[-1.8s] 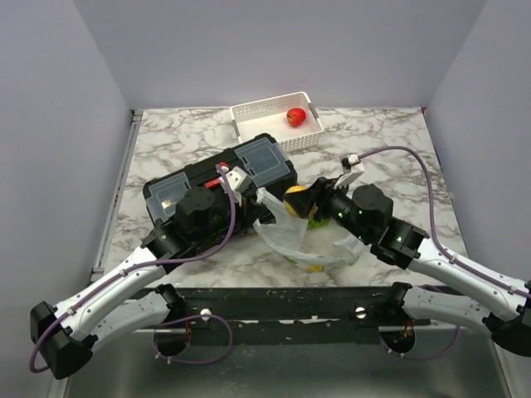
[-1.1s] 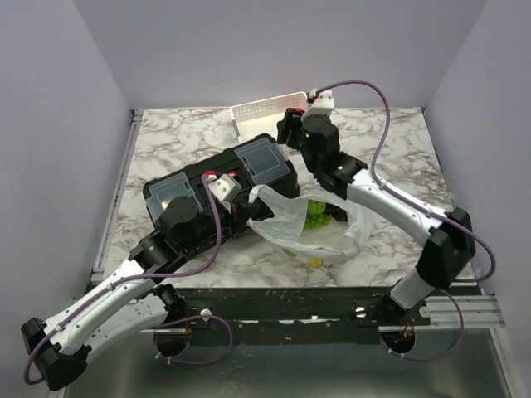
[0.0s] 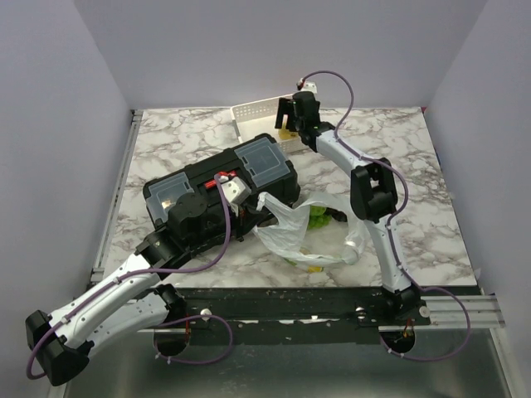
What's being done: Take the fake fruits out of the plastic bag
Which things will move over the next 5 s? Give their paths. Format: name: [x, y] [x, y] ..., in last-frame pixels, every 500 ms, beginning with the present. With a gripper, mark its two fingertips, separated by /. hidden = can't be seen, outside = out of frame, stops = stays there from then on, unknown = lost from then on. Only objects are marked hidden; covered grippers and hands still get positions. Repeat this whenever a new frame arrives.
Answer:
yellow lemon: [286, 133] [275, 133] [279, 137] stops
round green fruit: [317, 211] [317, 211] [317, 213] [317, 213] [316, 211] hidden [312, 202] [311, 197] [311, 198] [304, 201] [305, 162]
white plastic bag: [311, 231] [313, 231] [314, 234] [314, 233] [313, 227] [307, 221] [305, 214] [306, 214] [307, 216] [308, 220] [311, 221]
robot's left gripper: [267, 214]/[267, 214] [268, 215]/[268, 215] [272, 217]/[272, 217] [274, 215]/[274, 215] [278, 209]/[278, 209] [271, 217]/[271, 217] [277, 221]/[277, 221] [271, 214]/[271, 214] [269, 202]/[269, 202] [272, 207]/[272, 207] [272, 210]/[272, 210]
robot's right gripper: [278, 120]/[301, 122] [295, 128]/[320, 131] [302, 196]/[317, 185] [303, 225]/[314, 219] [313, 212]/[328, 214] [309, 197]/[323, 200] [300, 197]/[319, 202] [304, 198]/[317, 201] [307, 203]/[320, 203] [302, 206]/[311, 205] [302, 162]/[311, 159]

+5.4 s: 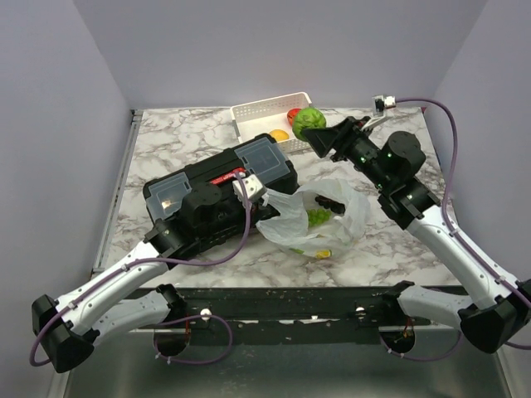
round green fruit: [309, 124] [289, 99] [279, 105] [275, 121] [253, 119] [248, 121] stops
white plastic bag: [313, 219] [312, 218] [312, 218] [312, 218] [312, 219] [313, 222] [314, 222] [313, 217] [312, 217] [313, 227] [310, 232]
robot's left gripper: [271, 209]/[271, 209] [268, 210]/[268, 210] [268, 211]/[268, 211] [268, 211]/[268, 211] [274, 217]/[274, 217] [280, 226]/[280, 226] [282, 229]/[282, 229] [282, 231]/[282, 231] [280, 227]/[280, 227] [285, 238]/[285, 238] [261, 266]/[267, 272]
robot's right gripper: [303, 131]/[316, 129] [282, 105]/[298, 106] [273, 110]/[289, 110] [275, 126]/[299, 125] [299, 151]/[320, 150] [302, 208]/[311, 207] [317, 203]/[330, 207] [317, 191]/[331, 196] [299, 208]/[317, 210] [303, 230]/[324, 236] [300, 233]/[316, 237]

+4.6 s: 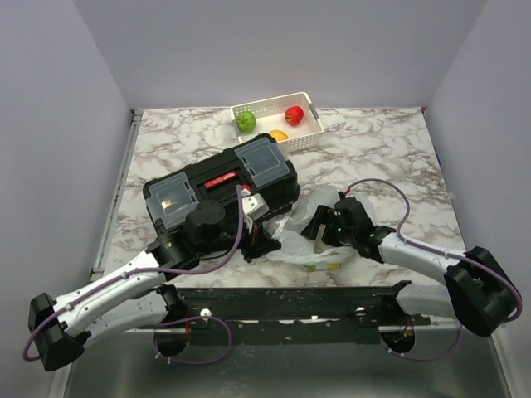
green grape bunch: hidden [317, 222] hidden hidden hidden hidden [318, 231] [318, 234] stops
white plastic bag: [314, 230] [309, 232] [305, 238] [300, 243] [300, 242] [303, 240] [306, 238] [308, 238] [310, 239] [306, 244] [305, 242]
robot's left gripper: [282, 246]/[282, 246] [259, 260]/[268, 271] [277, 203]/[292, 225] [266, 217]/[282, 239] [259, 241]/[263, 248] [269, 245]/[269, 245] [272, 245]/[272, 245] [273, 246]/[273, 246] [271, 245]/[271, 245] [269, 242]/[269, 242] [265, 236]/[265, 236]
robot's right gripper: [303, 233]/[323, 239] [300, 231]/[316, 233] [288, 239]/[297, 238] [282, 244]/[295, 241] [302, 230]/[316, 230] [315, 215]/[328, 218] [305, 217]/[330, 221] [316, 214]/[323, 217] [320, 215]/[322, 215] [309, 214]/[309, 214] [316, 208]/[316, 208]

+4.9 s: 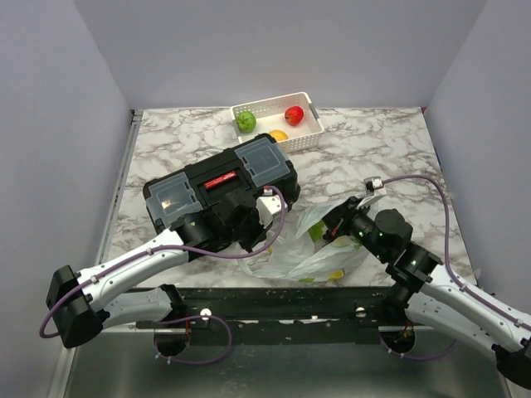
green grape bunch: [317, 231] [303, 237] [299, 230] [300, 233] [301, 235] [300, 233] [305, 241] [308, 235] [311, 237] [309, 246] [293, 251]
white plastic bag: [307, 243] [296, 237] [295, 235] [295, 235] [295, 235] [294, 239] [296, 241] [298, 241] [297, 243] [294, 246] [288, 247]
robot's left gripper: [266, 237]/[266, 237] [259, 220]/[259, 220] [265, 225]/[265, 225] [264, 225]/[264, 225] [270, 232]/[270, 232] [267, 241]/[267, 241] [260, 259]/[260, 259] [260, 256]/[260, 256] [259, 245]/[259, 245] [254, 229]/[254, 229] [261, 221]/[261, 221]
robot's right gripper: [317, 208]/[317, 208] [298, 230]/[298, 230] [292, 205]/[292, 205] [298, 220]/[298, 220] [290, 230]/[307, 228] [296, 232]/[313, 230] [291, 237]/[313, 235] [302, 223]/[304, 223] [307, 226]/[308, 226] [304, 239]/[305, 238] [286, 246]/[286, 245]

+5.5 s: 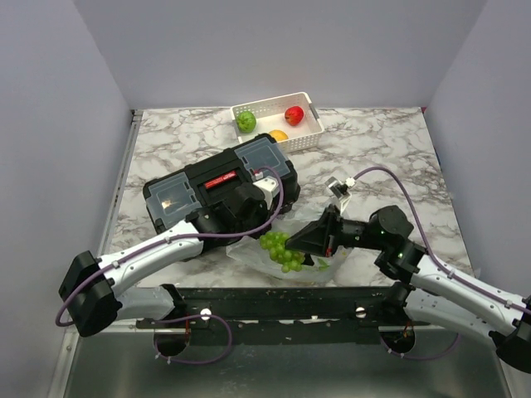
green grape bunch: [282, 250] [281, 244] [288, 273] [287, 247] [284, 213] [292, 198] [296, 188] [299, 180] [314, 187] [298, 228] [296, 243]
white plastic bag: [290, 248] [297, 244] [300, 244] [299, 244] [297, 240] [304, 240] [314, 240] [324, 239] [324, 230] [308, 233] [304, 235]
dark purple grape bunch: [309, 259] [319, 253] hidden hidden [311, 238] [315, 242] [319, 241] hidden [330, 231] [318, 243] hidden
robot's left gripper: [271, 226]/[271, 226] [271, 221]/[271, 221] [277, 205]/[277, 205] [276, 211]/[276, 211] [266, 216]/[266, 216] [284, 208]/[284, 208] [282, 200]/[301, 219] [307, 188]/[331, 203] [293, 205]/[293, 205] [271, 198]/[271, 198] [269, 203]/[269, 203]
robot's right gripper: [286, 242]/[285, 241] [280, 238]/[280, 238] [288, 265]/[288, 266] [282, 247]/[282, 247] [287, 201]/[286, 203] [299, 185]/[298, 186] [300, 177]/[299, 178] [305, 165]/[304, 167] [322, 175]/[320, 177] [300, 216]/[300, 217] [293, 233]/[293, 233]

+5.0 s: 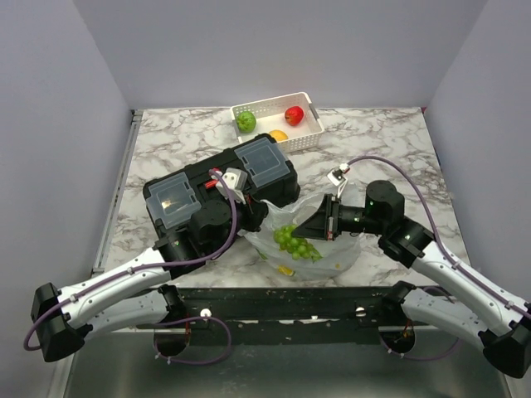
green grape bunch: [296, 243] [293, 179] [287, 138] [286, 120] [276, 121] [268, 120] stops
white plastic bag: [304, 235] [306, 236] [307, 240] [308, 247] [307, 246] [306, 245] [305, 238] [306, 236] [306, 239] [304, 244] [299, 244]
dark purple grape bunch: hidden [311, 249] [312, 250] [313, 252] [311, 250] [312, 250] [309, 250] [310, 250] [316, 248] [326, 245] [315, 250]
robot's left gripper: [269, 203]/[269, 203] [271, 212]/[271, 212] [276, 221]/[276, 221] [287, 232]/[287, 232] [285, 230]/[285, 230] [284, 224]/[284, 224] [281, 210]/[281, 210] [281, 206]/[281, 206] [265, 207]/[265, 207] [242, 214]/[243, 214] [251, 194]/[270, 221]
robot's right gripper: [293, 233]/[293, 233] [299, 166]/[300, 166] [287, 127]/[288, 127] [287, 109]/[288, 109] [272, 102]/[296, 100] [308, 118]/[338, 117] [316, 222]/[326, 209] [290, 250]/[295, 244] [322, 234]/[331, 238] [328, 244]/[346, 250] [299, 242]/[320, 239]

